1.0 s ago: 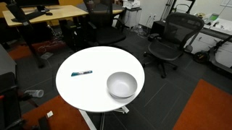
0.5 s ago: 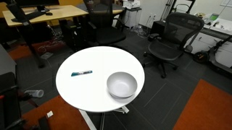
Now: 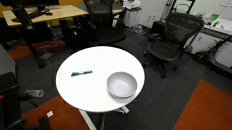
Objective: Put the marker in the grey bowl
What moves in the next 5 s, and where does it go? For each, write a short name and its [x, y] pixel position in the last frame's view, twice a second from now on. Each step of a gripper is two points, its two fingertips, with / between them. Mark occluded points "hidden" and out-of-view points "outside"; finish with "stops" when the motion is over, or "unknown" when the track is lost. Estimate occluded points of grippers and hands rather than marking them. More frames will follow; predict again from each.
teal marker: [82, 73] [82, 73] [82, 73] [82, 73] [82, 73] [82, 73] [82, 73] [82, 73] [82, 73] [82, 71] [85, 67]
gripper: [35, 33]/[34, 28] [47, 41]/[47, 35] [57, 51]/[57, 44] [62, 59]/[64, 50] [67, 64]/[69, 55] [74, 69]/[77, 60] [82, 72]/[83, 63] [86, 74]/[87, 65] [88, 75]/[89, 68] [90, 72]/[90, 70] [93, 68]/[93, 66]

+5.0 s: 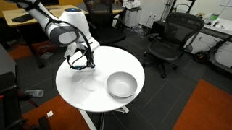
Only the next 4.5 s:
teal marker: [85, 67] [95, 59] [106, 57] [115, 61] [122, 67] [123, 75] [120, 87] stops
gripper: [93, 68]/[93, 66] [104, 60]/[104, 58] [115, 58]/[115, 56] [125, 61]/[125, 59] [132, 70]/[132, 67] [132, 78]/[133, 75] [132, 83]/[133, 76] [134, 78]/[136, 66] [131, 64]/[132, 54] [121, 61]/[123, 50]

